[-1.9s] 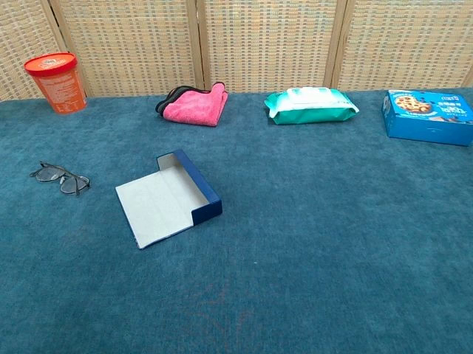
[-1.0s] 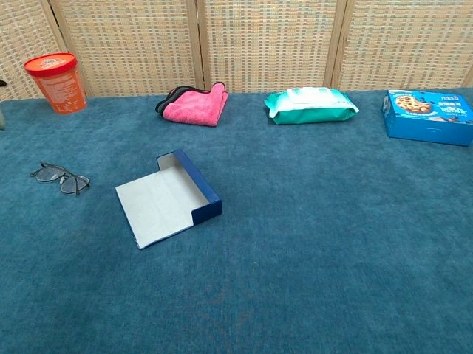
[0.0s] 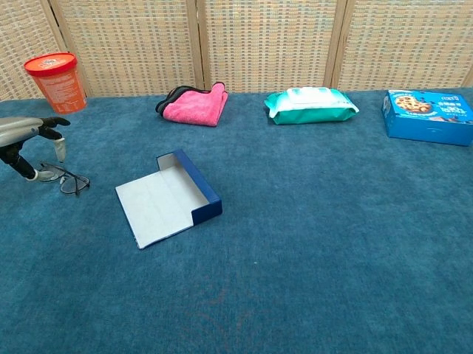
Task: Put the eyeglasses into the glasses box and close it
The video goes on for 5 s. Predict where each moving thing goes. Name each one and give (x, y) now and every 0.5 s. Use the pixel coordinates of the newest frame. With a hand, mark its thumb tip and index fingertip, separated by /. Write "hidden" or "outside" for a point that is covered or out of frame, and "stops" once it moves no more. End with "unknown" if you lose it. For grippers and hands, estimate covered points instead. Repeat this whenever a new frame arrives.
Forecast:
black-framed eyeglasses: (61, 178) (64, 177) (62, 176) (68, 162) (122, 184) (163, 192) (182, 189) stops
silver robot hand: (54, 174)/(61, 161) (62, 172)/(66, 166) (61, 170)/(63, 167) (66, 156)/(68, 153) (121, 177)/(124, 174) (163, 186)/(166, 183) (183, 183)/(185, 179) (180, 176)/(188, 170) (167, 174)/(205, 129) (129, 173)/(168, 128) (90, 196)/(121, 178)

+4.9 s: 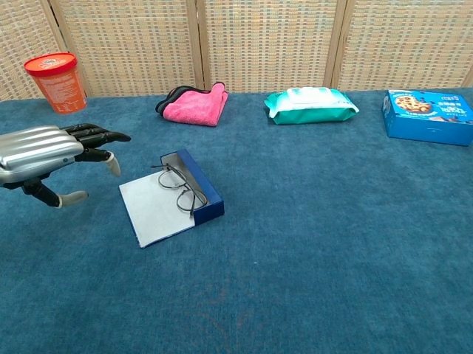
black-framed eyeglasses: (182, 189) (182, 189) (182, 189) (182, 189) (181, 187) (182, 187) (173, 190) (148, 196) (128, 200) hidden hidden
dark blue glasses box: (171, 198) (171, 198) (171, 198) (171, 198) (171, 196) (172, 195) (168, 195) (148, 197) (127, 199) (133, 202) (143, 201)
silver robot hand: (87, 194)/(118, 176) (102, 205)/(131, 186) (116, 214)/(143, 195) (124, 215)/(152, 197) (126, 214)/(154, 194) (129, 204)/(154, 194) (132, 193)/(151, 190) (120, 183)/(134, 183) (98, 178)/(115, 178) (111, 180)/(125, 179) (126, 180)/(143, 176)

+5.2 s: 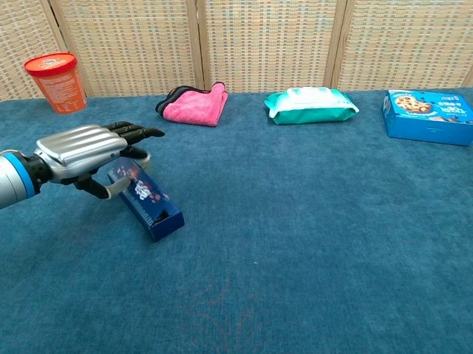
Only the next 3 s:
silver robot hand: (129, 179)/(148, 173) (113, 185)/(159, 140) (102, 209)/(163, 157) (124, 214)/(175, 177) (129, 213)/(174, 180) (71, 164)/(122, 114) (0, 74)/(30, 35)

